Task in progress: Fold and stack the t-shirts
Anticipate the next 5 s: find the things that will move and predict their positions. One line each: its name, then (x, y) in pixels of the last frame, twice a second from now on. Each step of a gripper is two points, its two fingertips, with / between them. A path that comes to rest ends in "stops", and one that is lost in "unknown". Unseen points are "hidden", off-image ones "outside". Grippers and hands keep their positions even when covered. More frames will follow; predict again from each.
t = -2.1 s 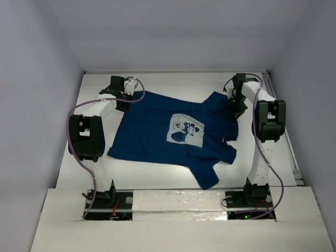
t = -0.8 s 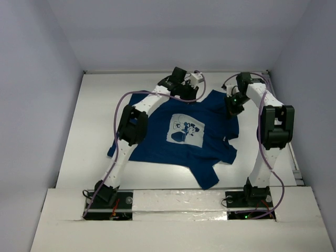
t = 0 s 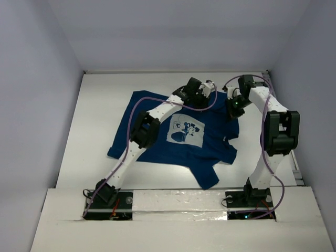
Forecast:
robot's left gripper: (206, 109)/(207, 110) (200, 107)/(201, 108) (183, 102)/(185, 104) (179, 92)/(186, 96) (161, 95)/(167, 99) (140, 124)/(146, 134) (130, 148)/(134, 158) (123, 147)/(128, 156) (117, 144)/(123, 153) stops
robot's right gripper: (226, 122)/(226, 122) (227, 129)/(227, 129) (227, 134)/(227, 134) (228, 126)/(229, 126) (227, 131)/(228, 130) (211, 160)/(212, 155) (215, 168)/(215, 160) (214, 183)/(212, 175) (211, 191)/(209, 184) (210, 192)/(208, 185) (207, 188)/(207, 188)

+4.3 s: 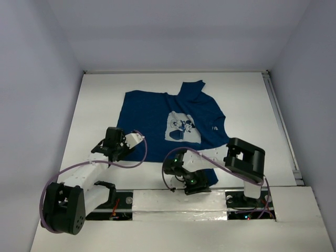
blue t-shirt with cartoon print: (174, 130) (174, 130) (174, 130) (174, 130) (174, 130) (174, 129) (174, 127) (174, 124) (174, 121) (174, 119) (175, 118)
robot's left gripper: (115, 143)/(120, 152) (115, 142)/(121, 150) (115, 141)/(121, 151) (116, 145)/(121, 155) (116, 148)/(122, 160) (119, 146)/(124, 156) (119, 154)/(120, 155) (118, 147)/(119, 148) (119, 139)/(120, 141) (117, 134)/(118, 136) (117, 136)/(118, 137)
robot's right gripper: (209, 192)/(207, 184) (208, 189)/(208, 187) (206, 187)/(206, 187) (200, 180)/(200, 180) (201, 178)/(201, 178) (201, 177)/(201, 177) (206, 161)/(206, 161) (210, 145)/(210, 145) (212, 126)/(212, 126) (218, 123)/(218, 123) (225, 140)/(225, 140)

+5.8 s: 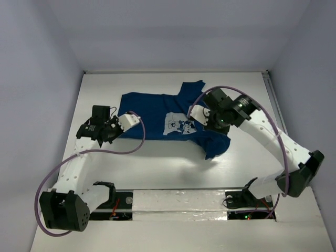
robot's left gripper: (116, 132)/(117, 134) (120, 123)/(121, 125) (123, 118)/(125, 121) (124, 118)/(125, 120) (124, 120)/(125, 122) (124, 120)/(125, 122) (125, 120)/(126, 122) (125, 120)/(126, 121) (125, 120)/(126, 122) stops
robot's right gripper: (220, 129)/(220, 129) (216, 118)/(216, 118) (211, 110)/(211, 110) (208, 110)/(208, 110) (206, 101)/(206, 101) (203, 104)/(203, 104) (194, 102)/(194, 102) (193, 101)/(194, 96) (207, 114)/(209, 109) (205, 136)/(206, 130) (207, 135)/(209, 129)

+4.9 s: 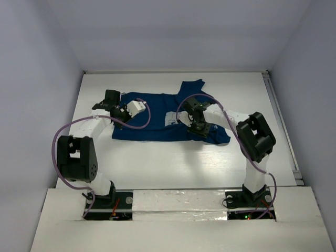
robot's left gripper: (125, 123)/(126, 124) (126, 123)/(127, 124) (126, 123)/(127, 125) (125, 123)/(126, 125) (125, 123)/(126, 125) (125, 123)/(126, 124) (126, 123)/(127, 125) (126, 127)/(128, 131) (125, 126)/(128, 129) (126, 125)/(126, 126) (126, 112)/(127, 113)
robot's right gripper: (206, 136)/(208, 130) (207, 127)/(210, 121) (207, 130)/(209, 125) (208, 126)/(209, 125) (214, 117)/(214, 117) (215, 114)/(215, 114) (220, 113)/(220, 113) (220, 115)/(220, 115) stops

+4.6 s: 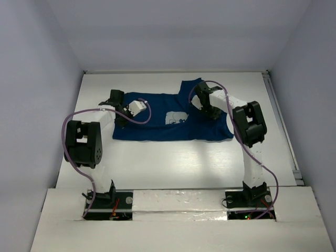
blue t-shirt with cartoon print: (175, 115) (175, 115) (175, 115) (175, 114) (175, 115) (175, 116) (175, 117) (174, 119) (173, 124) (172, 128) (172, 128)
robot's left gripper: (125, 123)/(126, 124) (127, 112)/(127, 113) (126, 114)/(128, 115) (123, 113)/(126, 117) (127, 110)/(129, 113) (131, 125)/(133, 127) (130, 128)/(131, 130) (126, 137)/(127, 139) (124, 161)/(124, 164) (123, 114)/(125, 117) (128, 116)/(130, 118)
robot's right gripper: (220, 117)/(220, 117) (220, 117)/(220, 117) (222, 115)/(222, 115) (226, 112)/(227, 110) (218, 119)/(218, 119) (211, 132)/(211, 132) (213, 139)/(213, 139) (212, 139)/(212, 139) (212, 140)/(212, 140) (205, 110)/(207, 107) (200, 88)/(201, 88)

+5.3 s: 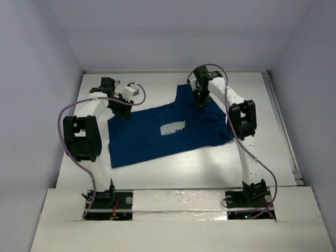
blue t-shirt with cartoon print: (172, 128) (172, 128) (174, 131) (177, 137) stops
robot's left gripper: (128, 117)/(130, 119) (127, 120)/(130, 122) (127, 122)/(129, 124) (126, 123)/(128, 125) (127, 120)/(129, 123) (146, 103)/(149, 106) (141, 112)/(144, 115) (140, 108)/(143, 111) (140, 109)/(143, 112) stops
robot's right gripper: (200, 109)/(200, 109) (203, 120)/(203, 120) (206, 128)/(206, 128) (215, 135)/(215, 135) (208, 84)/(209, 84) (210, 101)/(212, 100) (210, 98)/(215, 97) (207, 98)/(212, 99) (210, 104)/(215, 106) (208, 102)/(213, 103) (209, 103)/(209, 103)

